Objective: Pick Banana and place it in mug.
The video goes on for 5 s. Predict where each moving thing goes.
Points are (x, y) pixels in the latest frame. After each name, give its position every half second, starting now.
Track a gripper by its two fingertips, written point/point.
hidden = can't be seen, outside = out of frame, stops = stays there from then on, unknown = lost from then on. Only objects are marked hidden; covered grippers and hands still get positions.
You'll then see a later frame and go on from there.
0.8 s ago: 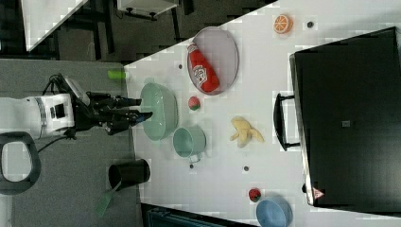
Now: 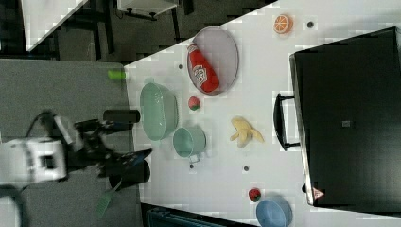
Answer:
yellow peeled toy banana: (245, 131) (245, 131) (245, 131) (245, 130) (245, 129) (240, 129) (217, 130) (188, 135) (176, 136) (163, 136) (158, 137)
black two-finger gripper: (133, 126)/(152, 151) (174, 127)/(188, 142) (214, 128)/(224, 134) (235, 129)/(243, 131) (243, 130)/(250, 133) (245, 132)/(252, 134) (223, 134)/(229, 136) (196, 142)/(202, 144) (182, 143)/(188, 144) (169, 144)/(174, 145) (163, 144)/(168, 146)

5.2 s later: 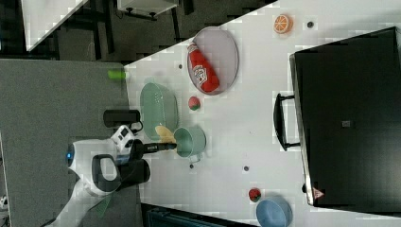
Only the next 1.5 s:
yellow peeled toy banana: (167, 138) (179, 139) (188, 141) (188, 141)
black two-finger gripper: (172, 145)/(177, 146) (176, 146)/(182, 147) (171, 145)/(180, 147) (136, 137)/(153, 145)

